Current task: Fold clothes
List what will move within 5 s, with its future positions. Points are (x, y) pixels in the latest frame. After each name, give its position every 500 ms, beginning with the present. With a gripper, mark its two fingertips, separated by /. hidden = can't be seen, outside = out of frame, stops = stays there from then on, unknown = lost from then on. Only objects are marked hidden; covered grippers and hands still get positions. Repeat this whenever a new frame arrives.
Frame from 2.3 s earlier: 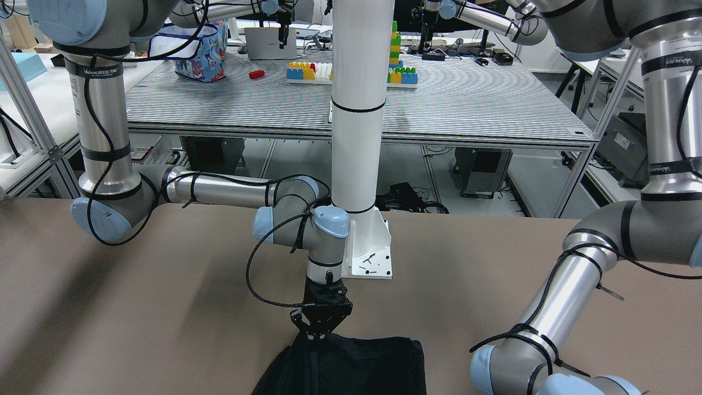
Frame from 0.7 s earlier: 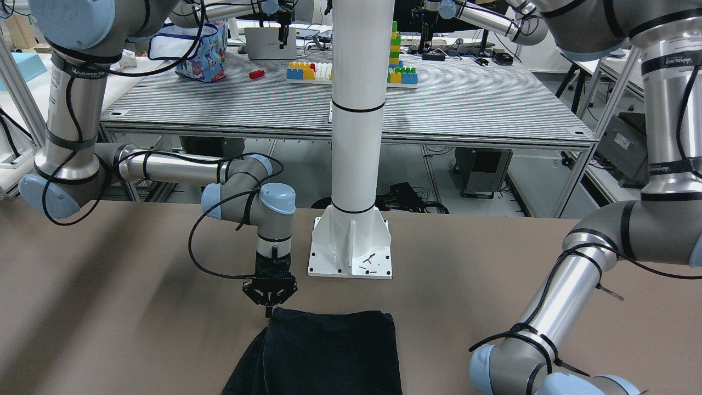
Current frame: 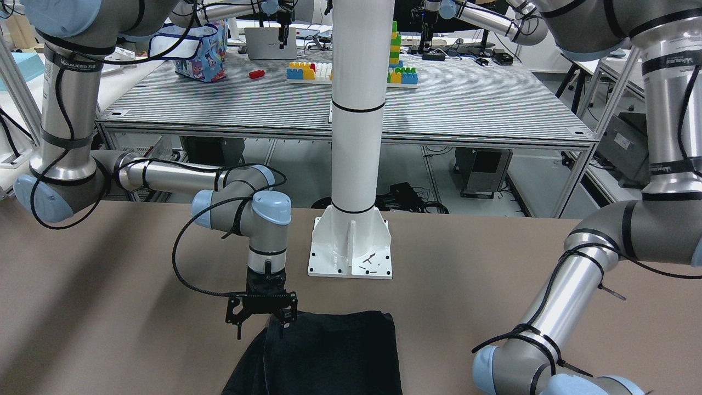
left gripper: (238, 338)/(281, 336) outside outside outside outside outside outside (253, 328)/(275, 333) (259, 323)/(278, 328) (265, 319)/(280, 322) (268, 319)/(280, 322)

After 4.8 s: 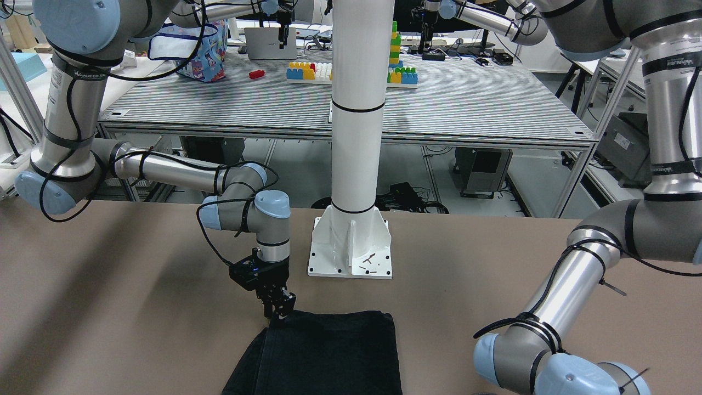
black garment: (322, 356) (322, 356) (323, 356) (324, 355) (325, 353) (326, 351) (327, 349) (329, 346) (330, 344) (332, 342) (326, 357)
left gripper: (269, 316)/(282, 319) (268, 323)/(278, 326) (268, 330)/(274, 332) (274, 324)/(278, 325) (279, 314)/(283, 316) (284, 305)/(288, 306) (288, 296)/(293, 297) (289, 294)/(294, 295) (290, 291)/(294, 292) (291, 289)/(295, 290) outside
right gripper: outside outside outside outside outside outside (392, 317)/(412, 323) (395, 308)/(410, 313) (399, 299)/(408, 303) (402, 291)/(406, 293) outside

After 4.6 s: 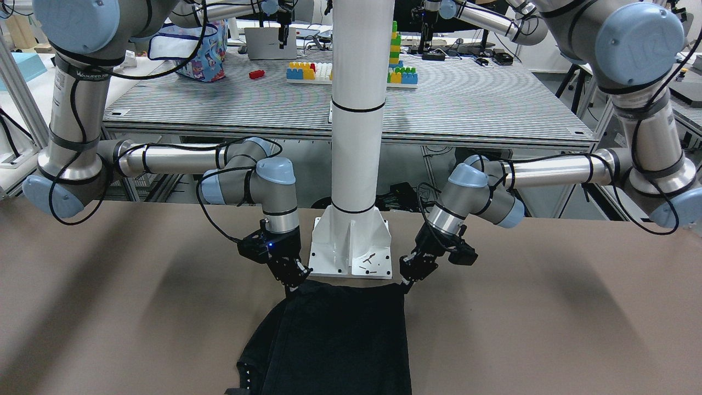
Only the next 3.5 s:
black garment: (332, 341) (325, 359) (317, 377) (308, 393) (289, 393) (271, 393) (261, 393) (261, 393)

